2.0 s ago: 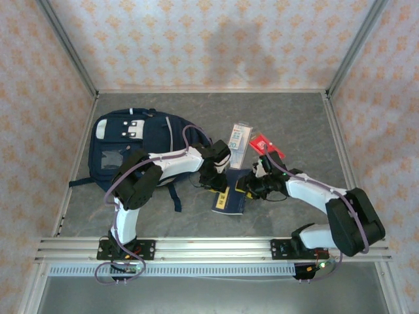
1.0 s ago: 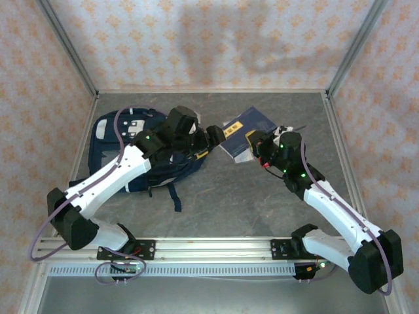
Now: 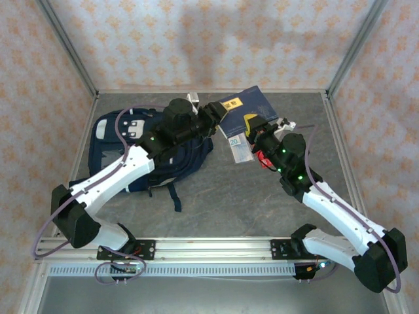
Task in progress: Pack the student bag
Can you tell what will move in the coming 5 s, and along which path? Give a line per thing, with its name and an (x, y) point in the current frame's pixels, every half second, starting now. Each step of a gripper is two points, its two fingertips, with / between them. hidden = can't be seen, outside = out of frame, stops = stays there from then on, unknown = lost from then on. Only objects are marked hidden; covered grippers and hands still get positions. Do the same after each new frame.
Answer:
navy blue backpack: (147, 149) (147, 149) (147, 149) (147, 149) (147, 149) (147, 149) (147, 149) (147, 149) (147, 149) (153, 151) (161, 153)
dark blue book with yellow label: (245, 112) (224, 120) (206, 144) (211, 147) (213, 145) (224, 146) (253, 145) (258, 156) (256, 160) (241, 159) (221, 156)
robot's left gripper: (224, 115)/(227, 109) (216, 116)/(217, 115) (192, 139)/(193, 138) (196, 141)/(197, 140) (198, 138)/(199, 137) (201, 141)/(203, 139) (161, 132)/(178, 124) (163, 136)/(180, 132) (172, 140)/(180, 139) (178, 136)/(178, 136) (168, 132)/(168, 132)
robot's right gripper: (246, 116)/(246, 118) (248, 120)/(249, 132) (243, 134)/(254, 143) (232, 130)/(231, 141) (234, 132)/(230, 138) (233, 145)/(233, 145) (264, 140)/(266, 141) (266, 155)/(268, 156) (263, 159)/(265, 160) (261, 155)/(263, 156) (237, 145)/(239, 146)

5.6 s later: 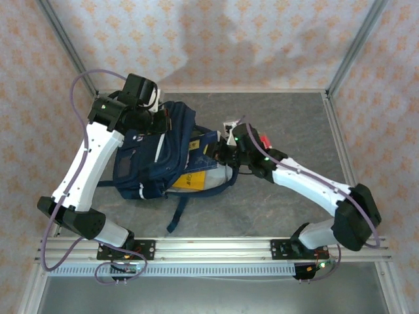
navy blue backpack: (170, 156) (172, 155) (172, 155) (168, 153) (161, 153) (158, 156) (156, 159) (153, 159) stops
clear plastic ruler set: (238, 141) (238, 141) (238, 141) (238, 141) (238, 141) (239, 142) (239, 144) (235, 173) (231, 184) stops
robot's left gripper: (167, 126)/(167, 126) (170, 124)/(170, 124) (168, 121)/(168, 121) (162, 119)/(162, 119) (151, 115)/(151, 115) (170, 125)/(173, 124) (163, 124)/(176, 120) (174, 142)/(187, 139) (198, 173)/(208, 172) (221, 174)/(224, 174) (223, 176)/(225, 176)
robot's right gripper: (205, 151)/(206, 152) (176, 149)/(177, 149) (160, 153)/(172, 158) (182, 152)/(194, 157) (229, 136)/(239, 141) (238, 136)/(244, 138) (238, 144)/(242, 145) (236, 174)/(241, 175) (227, 176)/(235, 178) (247, 174)/(253, 180) (244, 173)/(250, 178)

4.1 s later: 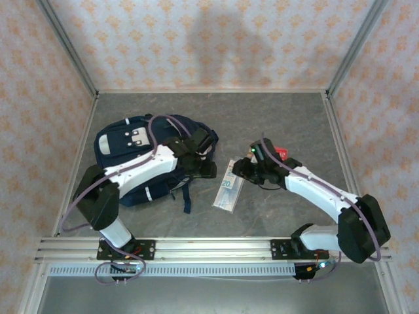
clear plastic ruler set: (230, 185) (230, 185) (230, 185) (230, 184) (229, 184) (230, 178) (222, 154) (213, 154) (208, 153) (203, 151) (199, 146)
robot's left gripper: (203, 175)/(213, 175) (223, 174)/(226, 174) (222, 175)/(224, 175) (220, 176)/(221, 176) (220, 176)/(221, 176) (218, 176)/(221, 176) (193, 141)/(206, 139) (193, 156)/(203, 158) (206, 165)/(210, 168) (210, 169)/(210, 169) (190, 140)/(191, 140)
robot's right gripper: (234, 171)/(242, 174) (248, 175)/(254, 180) (244, 173)/(249, 178) (242, 172)/(247, 177) (233, 169)/(238, 174) (234, 169)/(236, 170) (232, 137)/(232, 137) (216, 140)/(216, 140) (214, 155)/(214, 155) (215, 159)/(215, 158) (237, 136)/(244, 139)

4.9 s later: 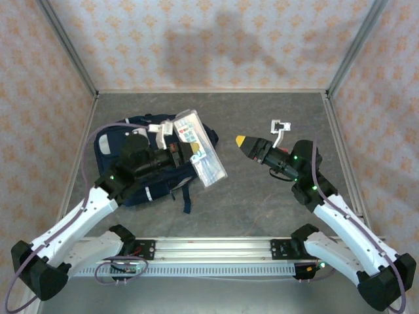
navy blue backpack: (153, 158) (153, 158) (153, 158) (153, 158) (153, 158) (153, 158) (153, 158) (155, 158) (169, 156) (188, 159) (190, 160)
clear plastic ruler set: (200, 149) (196, 135) (192, 120) (201, 116) (220, 120) (253, 145) (262, 151) (266, 151) (272, 146) (265, 151) (245, 164)
robot's left gripper: (197, 146)/(197, 146) (180, 121)/(180, 121) (185, 113)/(185, 113) (189, 112)/(189, 111) (182, 124)/(191, 113) (173, 129)/(192, 118) (170, 137)/(188, 131) (182, 137)/(185, 136) (202, 141)/(202, 141) (198, 130)/(198, 130) (186, 125)/(186, 125)
robot's right gripper: (238, 138)/(243, 139) (229, 125)/(230, 134) (213, 120)/(211, 128) (211, 121)/(211, 122) (226, 121)/(226, 122) (258, 147)/(259, 148) (268, 155)/(268, 155) (270, 156)/(270, 156) (279, 152)/(280, 152) (275, 154)/(276, 154) (255, 167)/(256, 167)

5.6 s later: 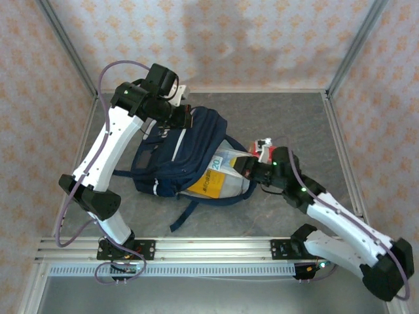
navy blue backpack: (191, 160) (189, 158) (187, 153) (185, 151) (180, 151) (171, 151) (164, 151) stops
red stationery packet: (268, 152) (268, 152) (268, 152) (268, 152) (268, 153) (268, 153) (266, 157) (257, 178) (250, 193) (245, 197) (245, 197)
robot's left gripper: (190, 124)/(190, 124) (192, 120)/(192, 120) (187, 115)/(187, 115) (182, 114)/(182, 114) (168, 113)/(168, 113) (163, 121)/(173, 119) (169, 129)/(183, 127) (178, 153)/(192, 150) (206, 169)/(219, 168) (219, 185)/(230, 185) (223, 192)/(233, 191)
robot's right gripper: (232, 162)/(232, 162) (190, 156)/(192, 157) (174, 150)/(184, 155) (188, 150)/(199, 154) (226, 140)/(231, 142) (266, 141)/(266, 141) (272, 149)/(272, 149) (266, 164)/(266, 164) (248, 186)/(251, 188) (265, 183)/(272, 187) (267, 185)/(276, 191)

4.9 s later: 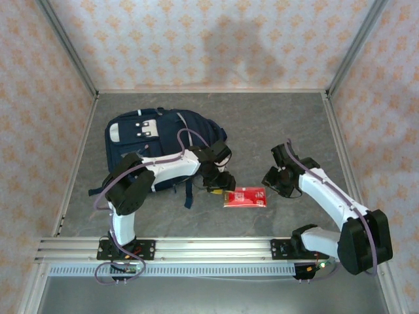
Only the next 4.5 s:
red stationery packet: (245, 197) (245, 197) (245, 196) (244, 196) (241, 197) (249, 189) (253, 184) (253, 186) (251, 185) (250, 185)
robot's left gripper: (222, 191)/(232, 191) (223, 195)/(233, 194) (223, 195)/(232, 195) (223, 195)/(231, 195) (220, 196)/(228, 196) (210, 177)/(220, 177) (193, 128)/(208, 123) (176, 128)/(194, 123) (183, 132)/(199, 127) (190, 136)/(194, 136)
robot's right gripper: (267, 184)/(275, 189) (265, 189)/(276, 195) (253, 192)/(265, 199) (252, 189)/(259, 195) (246, 194)/(249, 196) (254, 186)/(255, 186) (260, 181)/(260, 181) (261, 184)/(262, 184) stops

